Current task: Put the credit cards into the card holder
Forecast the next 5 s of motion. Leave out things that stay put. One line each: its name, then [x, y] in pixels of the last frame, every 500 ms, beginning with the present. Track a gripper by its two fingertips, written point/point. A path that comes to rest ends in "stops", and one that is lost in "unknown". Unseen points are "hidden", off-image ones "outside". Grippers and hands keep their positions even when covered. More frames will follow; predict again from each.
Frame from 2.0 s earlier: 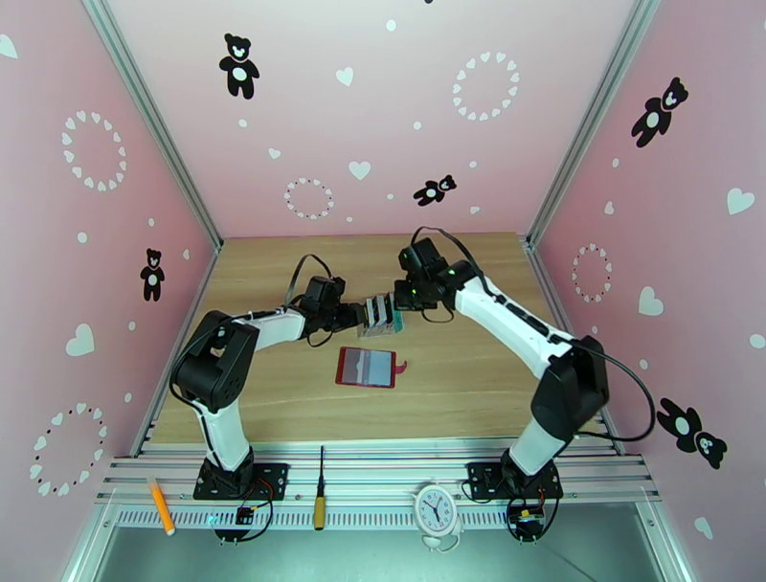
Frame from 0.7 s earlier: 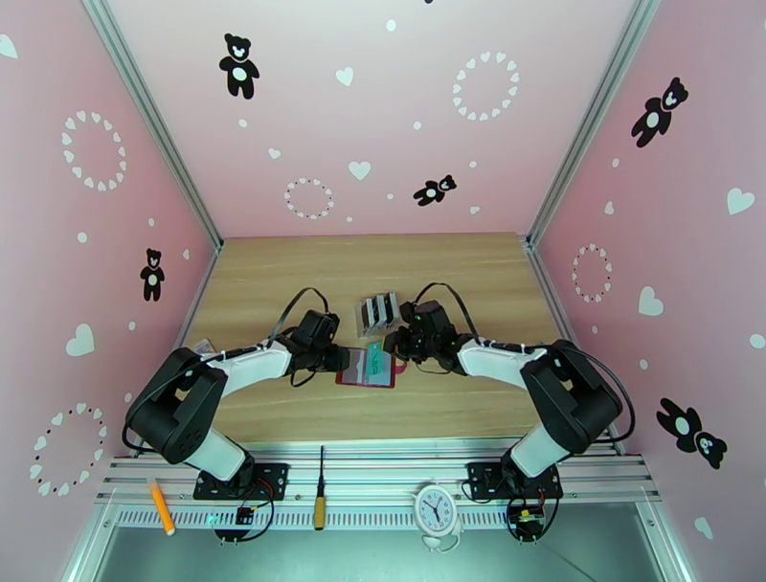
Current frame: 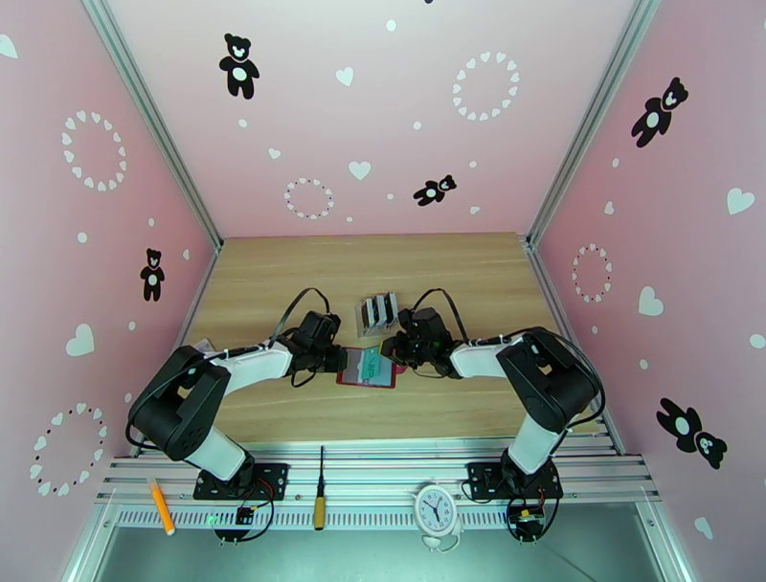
right gripper: [381, 350]/[383, 352] [379, 351]/[382, 354] [378, 353]/[381, 357] [377, 353]/[379, 357] [373, 356]/[377, 360] [376, 353]/[379, 358] [374, 359]/[379, 363] [373, 365]/[379, 368] stops

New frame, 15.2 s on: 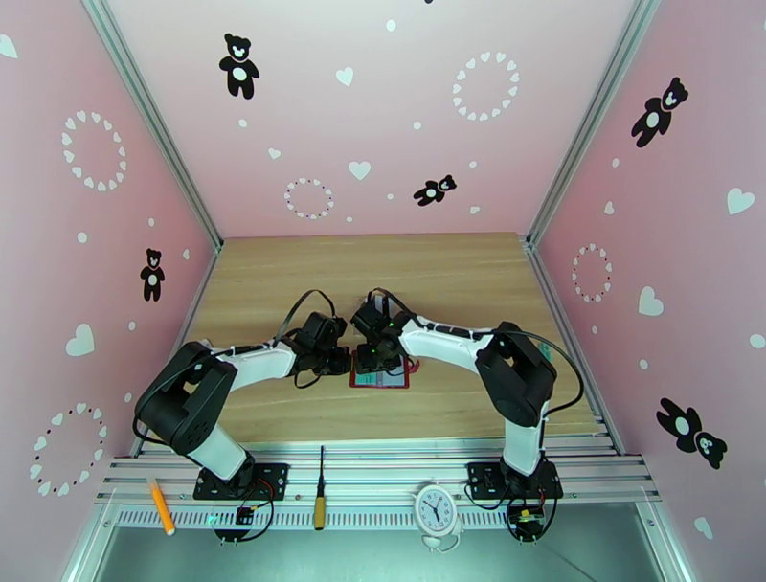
right gripper: [358, 369]/[364, 371] [372, 357]/[378, 359] [376, 355]/[382, 358] [376, 354]/[382, 357] [376, 354]/[382, 357] [378, 355]/[384, 357] [376, 356]/[382, 358] [369, 357]/[375, 360] stops

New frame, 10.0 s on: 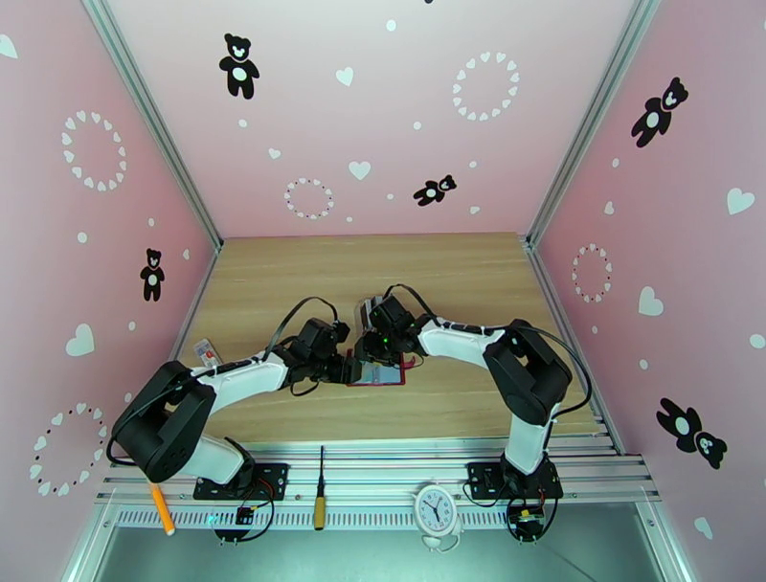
left gripper: [360, 375]/[360, 366] [365, 380]/[366, 371] [361, 378]/[363, 370] [358, 377]/[359, 368] [351, 372]/[352, 364] [347, 370]/[347, 362] [351, 348]/[351, 340] [357, 321]/[356, 313] [360, 317]/[358, 309] stops
right gripper: [354, 352]/[359, 356] [352, 351]/[357, 354] [351, 350]/[356, 353] [358, 343]/[363, 346] [362, 342]/[367, 346] [369, 343]/[373, 346] [380, 338]/[384, 342] [387, 319]/[392, 323] [384, 305]/[390, 310] stops

